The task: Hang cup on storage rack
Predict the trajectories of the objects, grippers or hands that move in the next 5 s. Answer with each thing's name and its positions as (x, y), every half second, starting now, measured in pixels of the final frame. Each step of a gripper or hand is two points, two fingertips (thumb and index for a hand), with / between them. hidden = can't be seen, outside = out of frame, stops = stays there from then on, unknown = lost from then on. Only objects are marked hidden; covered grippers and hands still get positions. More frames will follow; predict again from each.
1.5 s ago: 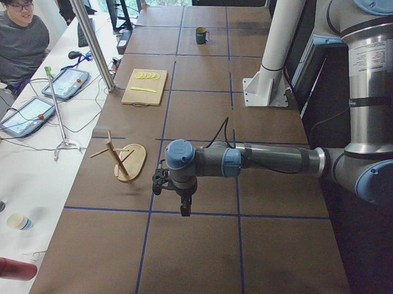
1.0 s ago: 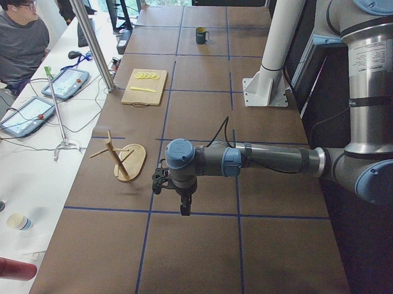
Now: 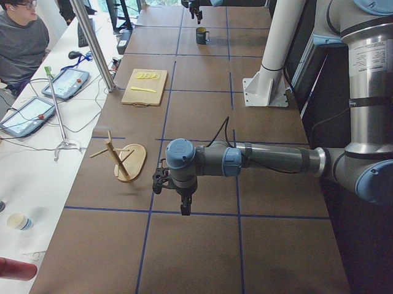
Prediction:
dark teal mug: (202, 36) (202, 36) (202, 36) (201, 36) (198, 36) (195, 37) (195, 51) (197, 69) (200, 82) stops
robot's right gripper: (200, 25)/(194, 21) (200, 29)/(194, 25) (202, 34)/(197, 30) (202, 35)/(199, 33) (200, 34)/(200, 34) (196, 33)/(196, 33) (197, 47)/(197, 47) (200, 68)/(200, 68) (203, 79)/(204, 79) (203, 81)/(204, 79) (197, 77)/(202, 71)

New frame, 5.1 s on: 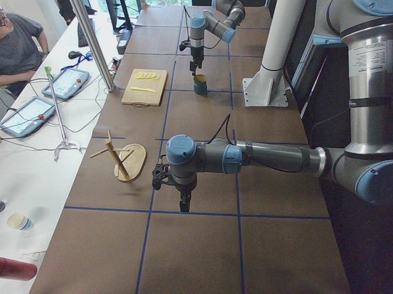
dark teal mug: (200, 85) (200, 85) (200, 85) (200, 85) (200, 85) (200, 85) (200, 85) (200, 84) (201, 83) (201, 82) (193, 77)
robot's left gripper: (187, 208)/(189, 186) (186, 208)/(189, 186) (182, 205)/(186, 184) (168, 190)/(174, 170) (164, 163)/(175, 146) (171, 126)/(186, 116) (180, 104)/(194, 96) (199, 95)/(210, 89) (202, 92)/(213, 86) (201, 89)/(210, 84) (203, 86)/(205, 84)
robot's right gripper: (196, 76)/(201, 69) (187, 54)/(191, 48) (181, 30)/(182, 24) (190, 14)/(188, 8) (203, 5)/outside stops

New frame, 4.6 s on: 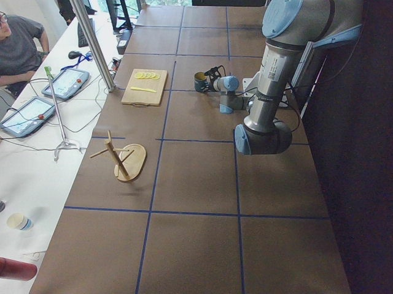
dark teal mug: (201, 82) (190, 75) (178, 69) (167, 62) (145, 72) (122, 83) (115, 98) (108, 113) (111, 123) (113, 130) (114, 132)
hand on the left: (33, 72)/(36, 74) (33, 72)/(36, 74) (33, 72)/(36, 74) (33, 72)/(36, 74) (22, 63)/(27, 67) (9, 53)/(18, 59) (9, 51)/(19, 57) (11, 50)/(20, 55) (8, 51)/(17, 56) (9, 52)/(19, 58) (10, 53)/(20, 59)
hand on the right: outside outside outside outside outside (32, 42)/(30, 37) (36, 46)/(37, 45) (40, 50)/(45, 53) (38, 52)/(42, 55) stops
robot's left gripper: (201, 89)/(208, 85) (203, 83)/(205, 82) (199, 72)/(200, 69) (177, 62)/(177, 59) (151, 61)/(148, 58) (130, 80)/(127, 78) (118, 98)/(115, 97) (117, 110)/(114, 109) (120, 118)/(116, 118) (121, 128)/(118, 127) (122, 129)/(119, 128)

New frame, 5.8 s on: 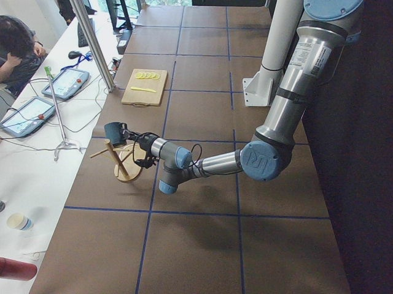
hand on the left: (10, 54)/(20, 59) (10, 55)/(20, 60) (9, 56)/(19, 61) (8, 55)/(18, 60) (8, 53)/(17, 59) (10, 56)/(17, 60) (13, 58)/(18, 61) (17, 62)/(20, 65) (21, 67)/(25, 70) (26, 72)/(29, 75) (22, 65)/(24, 66)
hand on the right: (37, 53)/(41, 56) (37, 53)/(41, 57) (37, 53)/(41, 57) (37, 53)/(41, 57) (37, 53)/(40, 57) (37, 53)/(40, 57) (36, 54)/(39, 57) (35, 49)/(36, 51) (32, 41)/(32, 40) (29, 33)/(28, 29) (32, 36)/(30, 33)
robot's left gripper: (124, 131)/(121, 130) (125, 132)/(122, 131) (126, 133)/(121, 132) (134, 133)/(121, 130) (147, 130)/(136, 127) (166, 125)/(161, 111) (169, 143)/(174, 125) (153, 160)/(165, 146) (133, 182)/(149, 173) (125, 211)/(145, 201) (159, 226)/(167, 204)

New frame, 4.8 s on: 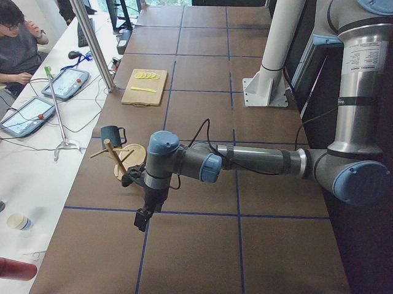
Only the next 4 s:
hand on the left: (28, 75)/(31, 78) (15, 52)/(16, 51) (6, 37)/(6, 32) outside outside outside (5, 81)/(7, 86) stops
hand on the right: (28, 28)/(25, 23) (36, 46)/(36, 45) (43, 57)/(44, 60) (43, 57)/(45, 60) (44, 56)/(45, 59) outside outside outside outside
robot's left gripper: (142, 229)/(157, 212) (171, 218)/(173, 195) (174, 214)/(174, 191) (173, 213)/(174, 190) (174, 214)/(176, 191) (176, 215)/(177, 192) (178, 217)/(179, 194) stops

